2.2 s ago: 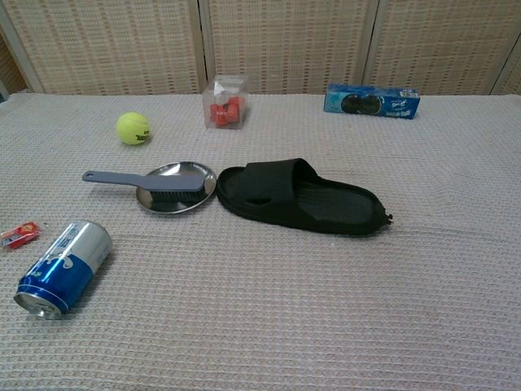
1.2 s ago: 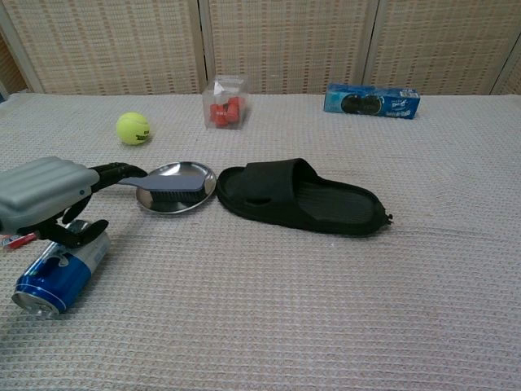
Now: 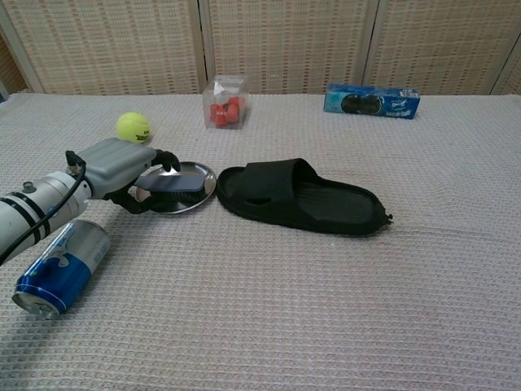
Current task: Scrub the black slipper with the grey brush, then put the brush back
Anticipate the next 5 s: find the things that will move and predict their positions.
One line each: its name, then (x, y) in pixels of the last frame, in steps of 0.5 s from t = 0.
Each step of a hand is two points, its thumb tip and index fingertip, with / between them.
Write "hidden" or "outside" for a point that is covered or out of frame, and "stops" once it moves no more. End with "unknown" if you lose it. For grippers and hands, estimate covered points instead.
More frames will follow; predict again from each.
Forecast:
grey brush: (150, 185) (143, 189) (149, 182) (169, 174) (190, 166) (195, 172) (239, 181) (248, 173) (235, 171) (251, 178) (247, 179)
left robot hand: (157, 200)/(179, 170) (147, 200)/(163, 178) (154, 192)/(169, 172) (171, 184)/(188, 162) (192, 176)/(207, 154) (196, 182)/(211, 161) (236, 192)/(252, 169) (245, 187)/(261, 161) (234, 184)/(251, 156) (247, 190)/(271, 158) (245, 195)/(273, 161)
right robot hand: outside outside outside (483, 239)/(422, 156) (381, 243)/(324, 198) (370, 242)/(321, 207) (367, 245)/(319, 212) (370, 248)/(319, 214) (375, 248)/(323, 215) stops

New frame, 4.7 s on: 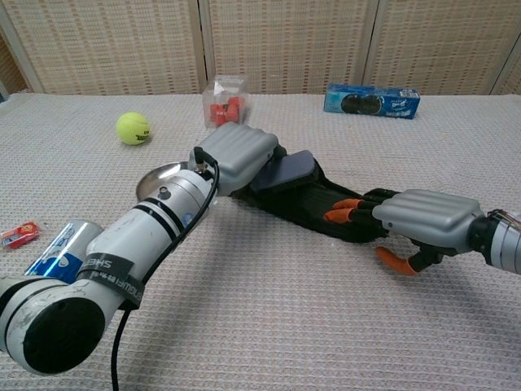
grey brush: (264, 180) (235, 178) (236, 176) (225, 171) (204, 164) (164, 169) (145, 169) (147, 179) (144, 179) (153, 185) (159, 183)
round metal plate: (176, 187) (176, 187) (176, 187) (176, 187) (176, 187) (176, 187) (176, 187) (173, 188) (173, 188) (176, 196) (175, 198)
left robot hand: (256, 193)/(285, 158) (238, 195)/(265, 164) (239, 194)/(267, 164) (231, 191)/(259, 162) (212, 184)/(238, 156) (177, 188)/(201, 160) (156, 189)/(182, 162) (157, 200)/(199, 157) (155, 200)/(199, 154) (166, 214)/(208, 168) (161, 214)/(214, 161)
right robot hand: (377, 249)/(324, 217) (380, 248)/(326, 217) (382, 248)/(328, 217) (383, 245)/(330, 216) (384, 238)/(330, 208) (403, 208)/(343, 131) (420, 207)/(355, 128) (431, 198)/(368, 117) (433, 201)/(368, 121) (433, 199)/(370, 118) (440, 196)/(375, 113)

